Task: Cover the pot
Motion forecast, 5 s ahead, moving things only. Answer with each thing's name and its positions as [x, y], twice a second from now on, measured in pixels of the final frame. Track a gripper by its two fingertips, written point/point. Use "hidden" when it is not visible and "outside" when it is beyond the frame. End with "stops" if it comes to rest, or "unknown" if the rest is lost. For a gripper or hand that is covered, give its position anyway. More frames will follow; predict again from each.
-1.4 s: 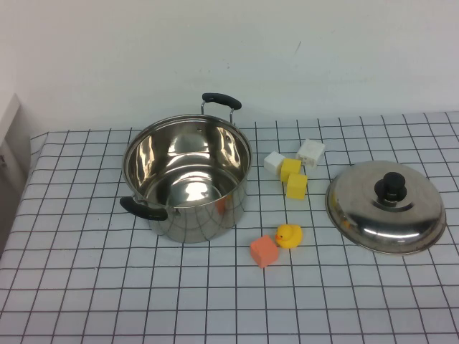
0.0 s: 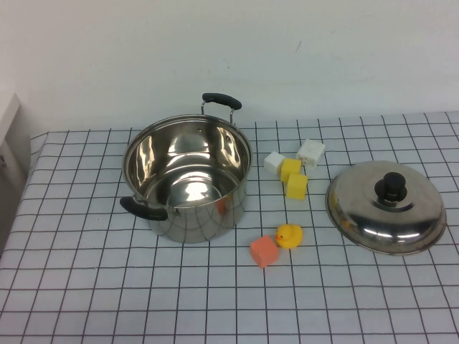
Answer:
steel lid with black knob: [387, 207] [387, 207] [387, 207] [388, 205] [390, 202] [391, 201] [391, 201] [391, 201] [392, 194] [399, 158] [307, 134]
robot's right gripper: outside [446, 135]/outside [381, 163]/[411, 162] [389, 179]/[418, 179] [390, 189]/[413, 189] [417, 128]/[427, 127] [406, 112]/[435, 106] [376, 165]/[408, 161] [385, 175]/[408, 174] [392, 139]/[412, 136] [281, 98]/[301, 87]

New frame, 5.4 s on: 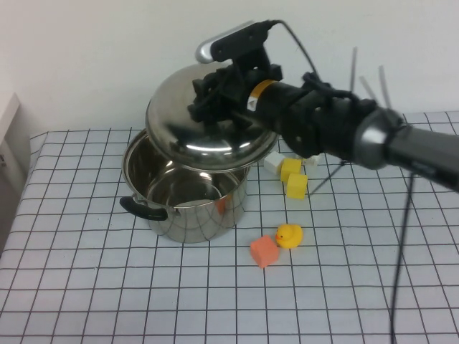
steel lid with black knob: [213, 117] [202, 130] [191, 143] [183, 154] [187, 156] [188, 157] [188, 157] [188, 156] [188, 156] [191, 156] [194, 156]
robot's right gripper: [198, 83]/[216, 74] [166, 120]/[183, 111] [166, 130]/[183, 120] [165, 123]/[182, 113] [169, 127]/[186, 117] [170, 129]/[187, 119] [170, 132]/[190, 120] [172, 127]/[194, 114] [175, 129]/[193, 118] [178, 130]/[196, 120] [180, 130]/[197, 120]

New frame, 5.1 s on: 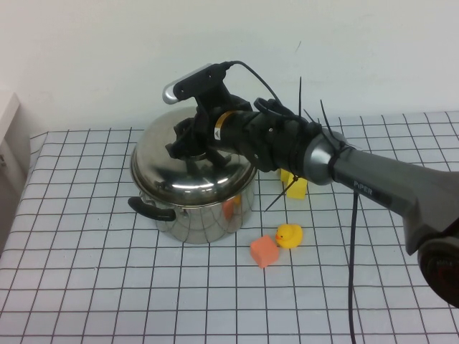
robot's right gripper: [180, 129]/[198, 118] [182, 122]/[200, 112] [180, 129]/[198, 120] [176, 130]/[200, 118] [195, 83]/[207, 75] [210, 57]/[210, 57] [338, 191]/[338, 191] [436, 295]/[436, 295] outside outside outside

